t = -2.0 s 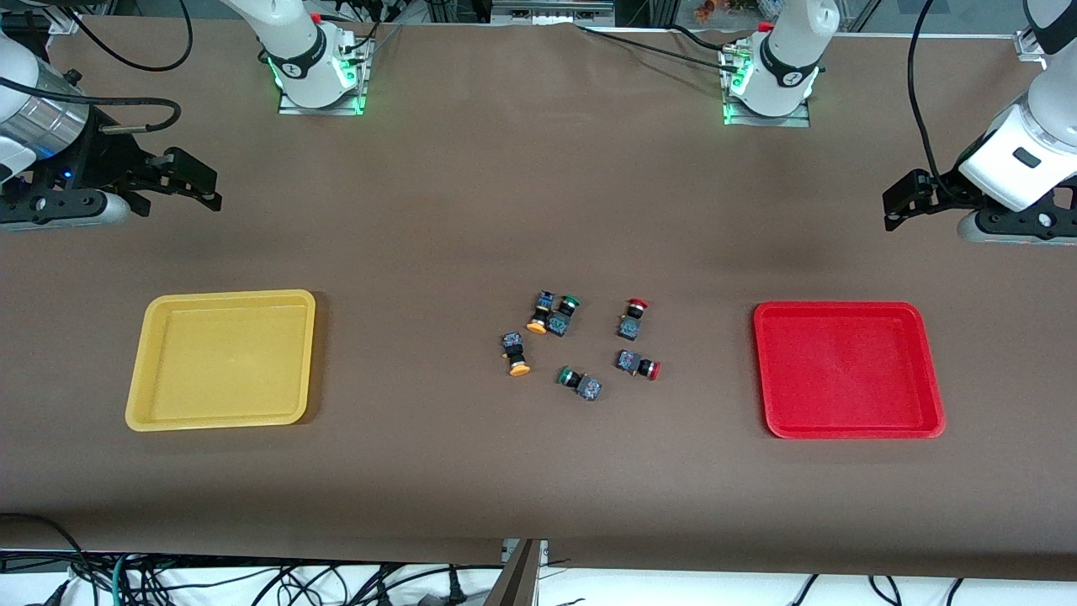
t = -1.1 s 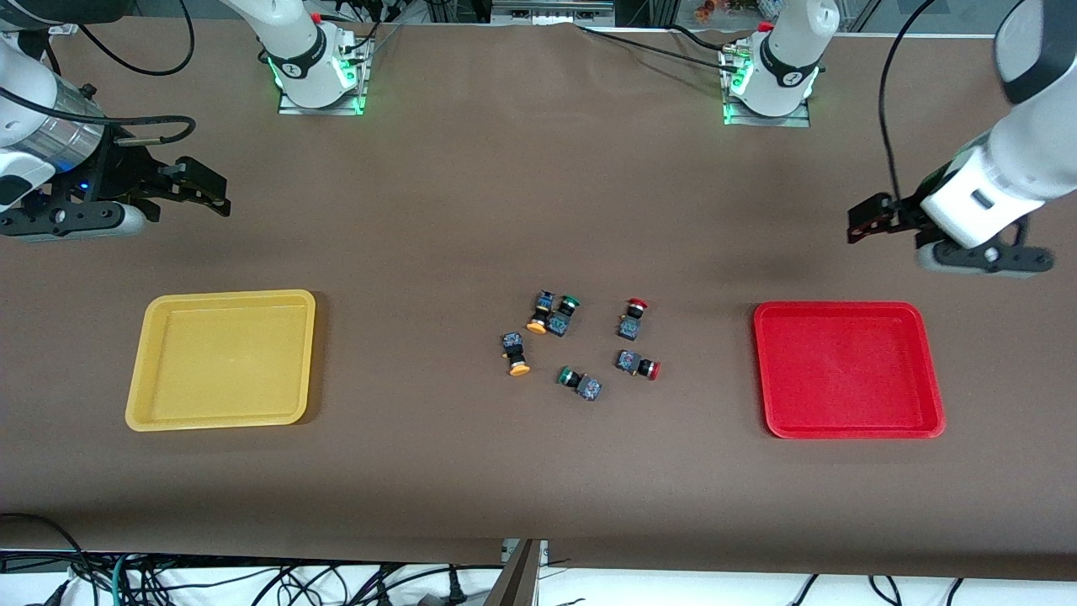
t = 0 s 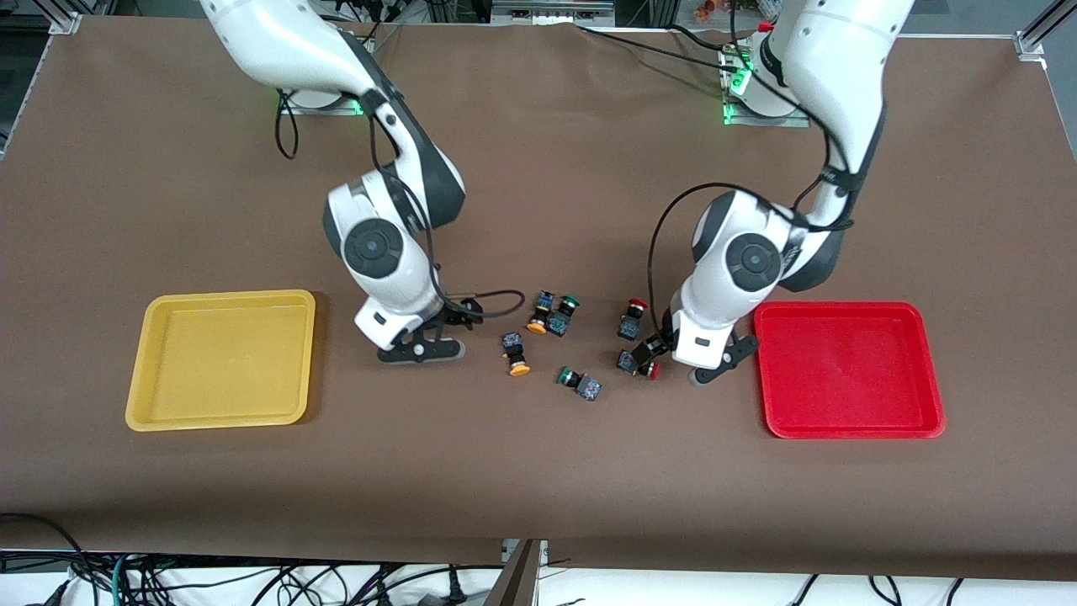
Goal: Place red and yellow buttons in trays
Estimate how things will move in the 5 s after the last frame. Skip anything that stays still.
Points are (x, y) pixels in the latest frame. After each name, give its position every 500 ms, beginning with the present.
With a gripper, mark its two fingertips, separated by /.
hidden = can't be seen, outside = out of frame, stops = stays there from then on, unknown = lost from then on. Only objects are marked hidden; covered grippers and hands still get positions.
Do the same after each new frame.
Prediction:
yellow push button: (515, 353) (515, 353) (515, 353) (509, 356) (460, 355) (311, 358) (269, 354) stops
red push button: (638, 364) (638, 364) (638, 364) (638, 364) (638, 365) (695, 365) (775, 350) (829, 347) (812, 350) stops
robot's left gripper: (639, 359)/(676, 336) (621, 366)/(647, 334) (623, 372)/(649, 342) (621, 378)/(643, 351) (627, 376)/(638, 363) (684, 369)/(700, 356) (771, 344)/(791, 337) (816, 342)/(836, 345) (790, 348)/(818, 356) (768, 345)/(813, 360) (668, 333)/(715, 338)
robot's right gripper: (419, 332)/(467, 329) (470, 352)/(514, 351) (489, 352)/(531, 352) (496, 359)/(516, 359) (444, 367)/(465, 365) (288, 379)/(311, 371) (245, 358)/(267, 351) (245, 365)/(291, 352) (379, 329)/(425, 334) (508, 294)/(549, 308) (517, 296)/(554, 310)

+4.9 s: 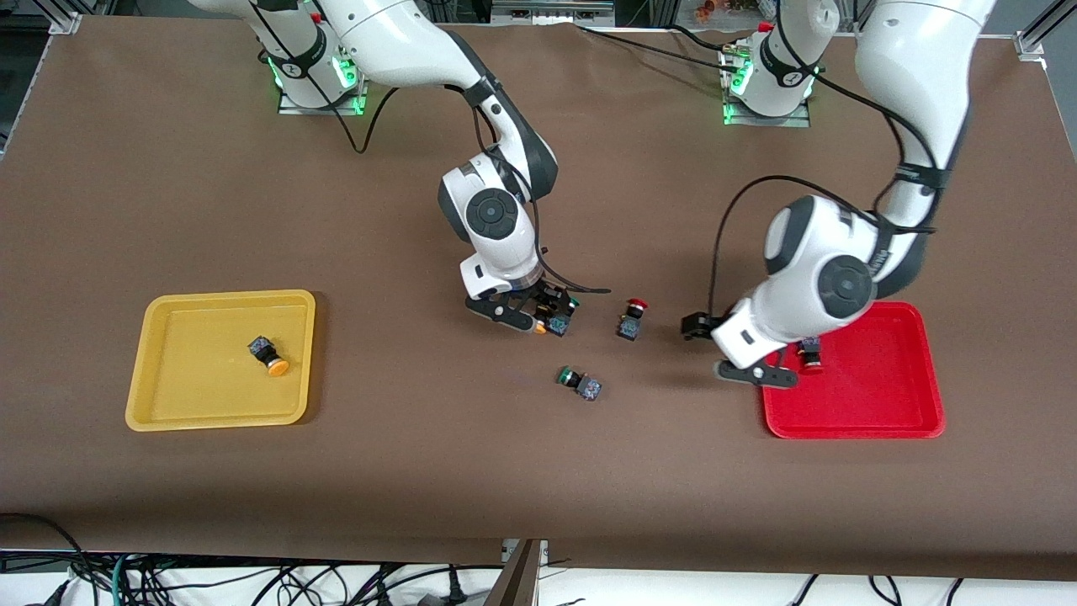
yellow push button: (540, 313) (540, 313) (540, 313) (515, 310) (397, 338) (252, 355) hidden hidden hidden hidden (229, 355)
red push button: (631, 318) hidden hidden hidden hidden hidden hidden hidden hidden hidden (872, 357)
robot's left gripper: (690, 335)/(736, 343) (620, 330)/(665, 330) (621, 333)/(666, 332) (619, 332)/(664, 331) (591, 327)/(634, 325) (599, 332)/(643, 332) (609, 325)/(644, 326) (638, 339)/(658, 338) (771, 346)/(794, 350) (873, 339)/(895, 346) (861, 355)/(882, 363)
robot's right gripper: (515, 297)/(553, 311) (525, 295)/(558, 307) (536, 301)/(551, 306) (508, 307)/(523, 310) (396, 339)/(413, 339) (237, 361)/(255, 357) (191, 361)/(229, 350) (255, 356)/(308, 349) (232, 324)/(291, 317) (174, 243)/(238, 237) (158, 218)/(223, 212)

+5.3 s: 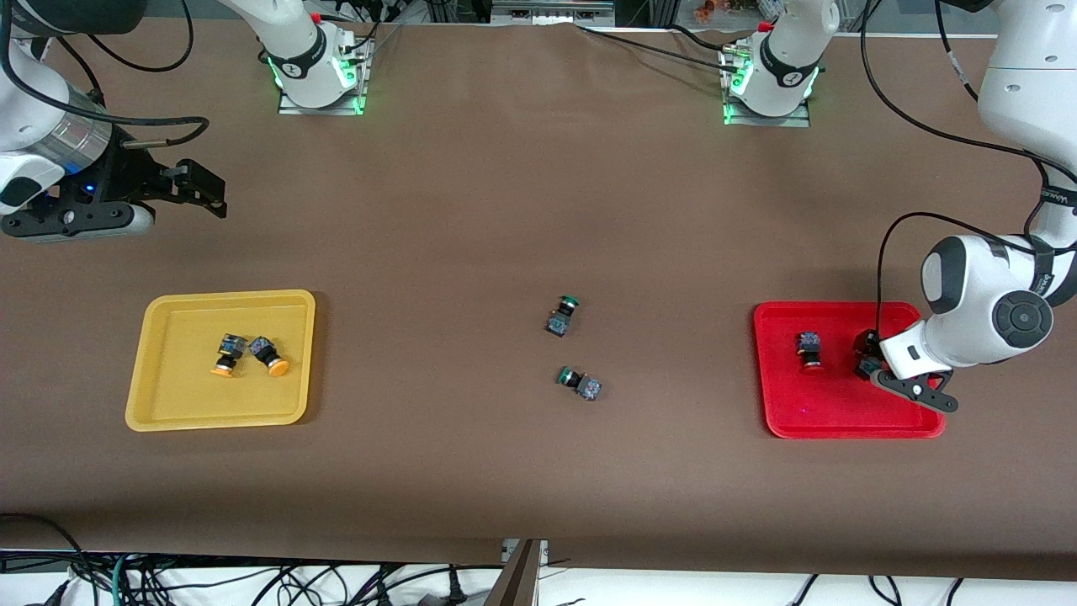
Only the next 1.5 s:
robot's left gripper: (859, 354)/(894, 368) (862, 340)/(916, 361) (849, 289)/(915, 302) (880, 263)/(953, 272)

